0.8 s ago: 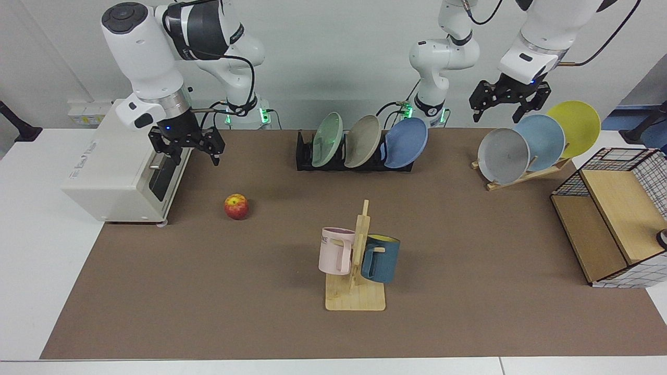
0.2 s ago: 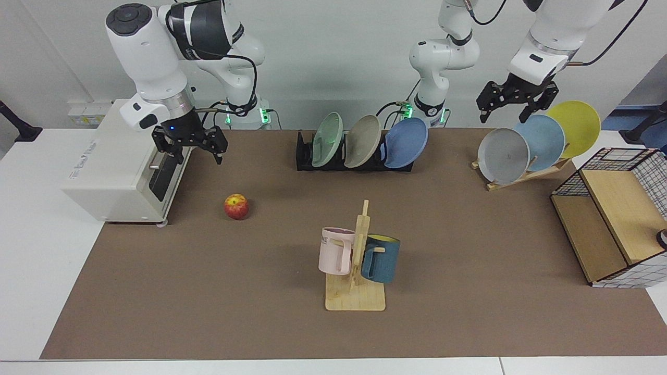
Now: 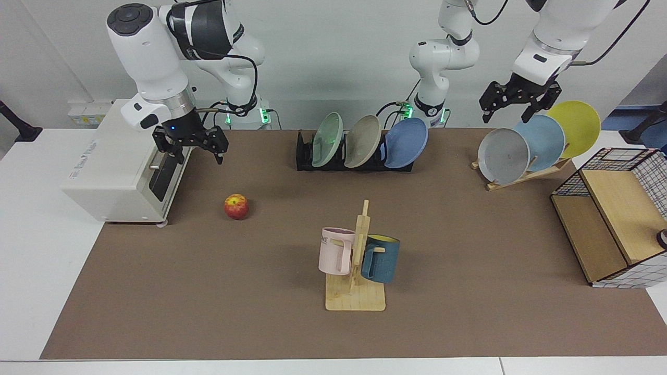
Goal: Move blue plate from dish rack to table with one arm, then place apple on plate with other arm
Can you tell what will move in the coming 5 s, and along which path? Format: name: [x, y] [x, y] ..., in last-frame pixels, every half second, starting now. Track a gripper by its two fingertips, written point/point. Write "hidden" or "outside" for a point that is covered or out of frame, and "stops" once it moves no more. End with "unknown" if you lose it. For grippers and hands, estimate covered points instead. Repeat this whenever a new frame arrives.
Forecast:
blue plate: [404, 143] [404, 143] [404, 143] [404, 143] [404, 143] [404, 143] [404, 140] [416, 139] [410, 168] [375, 185] [342, 198]
red apple: [237, 206] [237, 206] [237, 206] [237, 206] [237, 206] [237, 206] [237, 206] [237, 206] [227, 192] [221, 184] [217, 177]
robot's left gripper: [487, 120]/[523, 120] [487, 120]/[523, 119] [463, 116]/[496, 116] [428, 132]/[457, 134] [414, 137]/[440, 140] [412, 138]/[430, 140] [420, 136]/[423, 136] [435, 133]/[438, 133] [434, 163]/[437, 163] [390, 196]/[393, 197] [364, 195]/[367, 196]
robot's right gripper: [184, 161]/[219, 162] [184, 161]/[219, 161] [185, 160]/[221, 160] [185, 160]/[221, 160] [191, 164]/[225, 164] [214, 189]/[245, 188] [223, 209]/[251, 208] [229, 211]/[250, 211] [218, 197]/[242, 196] [207, 183]/[233, 183] [207, 183]/[232, 182]

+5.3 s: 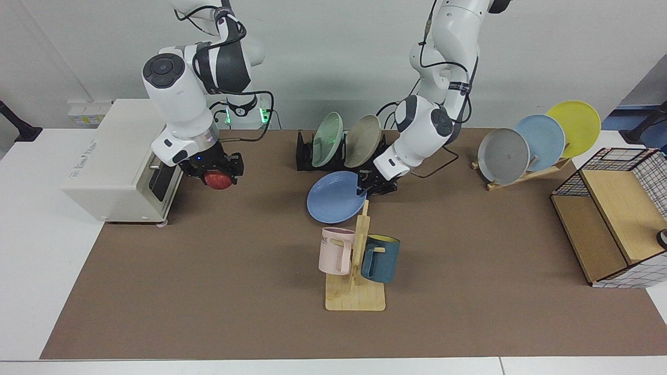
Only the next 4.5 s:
red apple: [219, 177] [227, 176] [278, 174] [320, 178] [335, 189] [335, 195] stops
robot's left gripper: [359, 193]/[365, 195] [375, 188]/[395, 193] [444, 167]/[477, 167] [463, 144]/[498, 145] [469, 139]/[505, 141] stops
robot's right gripper: [209, 182]/[234, 182] [218, 182]/[244, 181] [270, 179]/[294, 180] [310, 182]/[332, 185] [325, 196]/[345, 199] [323, 198]/[346, 201] [314, 185]/[343, 188] [243, 197]/[276, 195] [174, 191]/[209, 186] unknown

